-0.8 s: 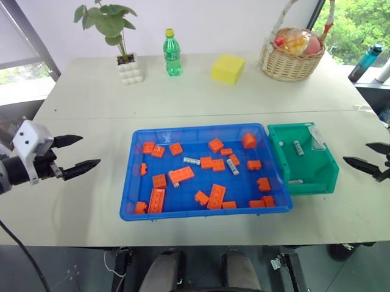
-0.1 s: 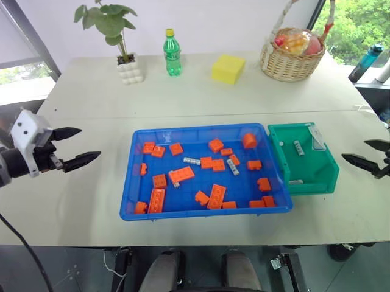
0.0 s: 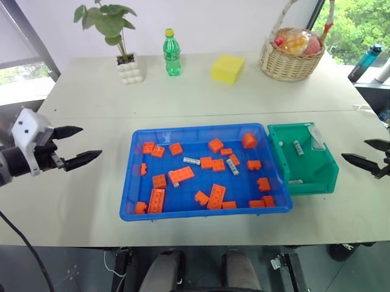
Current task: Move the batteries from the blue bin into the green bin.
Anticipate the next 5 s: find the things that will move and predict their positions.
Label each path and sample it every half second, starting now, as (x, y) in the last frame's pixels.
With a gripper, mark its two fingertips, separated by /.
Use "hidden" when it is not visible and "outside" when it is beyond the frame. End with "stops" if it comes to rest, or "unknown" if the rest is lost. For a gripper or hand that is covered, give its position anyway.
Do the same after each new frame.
gray battery: (174, 179) (174, 179) (174, 179) (172, 179) (170, 179) (171, 179) (171, 179) (172, 176) (182, 164) (284, 132) (288, 149)
gray battery: (192, 161) (192, 161) (192, 161) hidden (193, 161) (194, 161) hidden hidden hidden (201, 160) (198, 160)
long orange brick: (181, 175) (181, 175) (180, 175) (179, 175) (170, 166) (156, 162) (151, 162) (151, 162) (152, 162) stops
square orange brick: (218, 165) (219, 165) (218, 165) (218, 165) (218, 165) (219, 165) hidden hidden hidden (226, 165) (223, 165)
small orange brick: (204, 163) (204, 163) (203, 163) hidden (203, 163) (204, 163) hidden hidden hidden (211, 162) (209, 162)
small orange brick: (209, 162) (210, 162) (208, 162) (208, 162) (208, 162) (210, 162) hidden hidden hidden (217, 162) (214, 162)
left gripper: (83, 129)/(102, 151) (114, 135)/(126, 163) (128, 146)/(136, 177) (129, 155)/(136, 188) (130, 155)/(138, 190) (134, 150)/(142, 184) (137, 149)/(145, 182) (141, 151)/(147, 184) (145, 150)/(152, 182) (156, 142)/(165, 172) (159, 138)/(168, 169)
right gripper: (364, 141)/(341, 154) (278, 126)/(272, 153) (211, 134)/(214, 163) (186, 158)/(191, 177) (170, 158)/(173, 173) (160, 152)/(158, 163) (167, 159)/(160, 173) (177, 168)/(171, 181) (187, 163)/(185, 168) (288, 135)/(284, 138) (245, 128)/(237, 137)

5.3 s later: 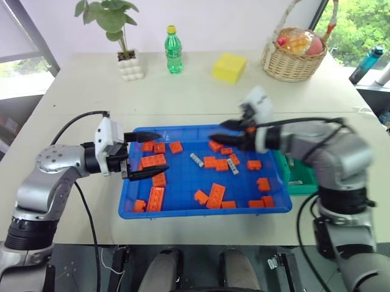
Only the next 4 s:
gray battery: (290, 159) hidden hidden (296, 160) (301, 161) stops
gray battery: (197, 160) (198, 153) (200, 133) (300, 137) (303, 163) stops
gray battery: (233, 167) (233, 167) (234, 167) (235, 167) (236, 167) (235, 167) (255, 150) (294, 139) (298, 158)
square orange brick: (222, 165) (222, 165) (224, 165) (224, 165) (225, 165) (225, 165) (209, 170) (191, 176) (191, 176)
small orange brick: (207, 162) hidden (210, 168) (211, 168) (211, 168) (211, 168) (195, 174) (177, 182) (177, 182)
small orange brick: (213, 162) hidden (214, 162) (216, 162) (216, 162) (216, 163) (197, 167) (176, 174) (176, 174)
left gripper: (161, 136)/(169, 167) (161, 135)/(170, 166) (160, 133)/(169, 163) (164, 130)/(173, 160) (166, 127)/(175, 158) (167, 128)/(176, 159) (169, 127)/(177, 158) stops
right gripper: (219, 124)/(208, 136) (197, 145)/(188, 155) (202, 131)/(199, 136) (301, 129)/(294, 133) (291, 133)/(275, 143) (242, 166)/(231, 175) (259, 153)/(254, 158) (306, 135)/(296, 142) (324, 145)/(306, 155)

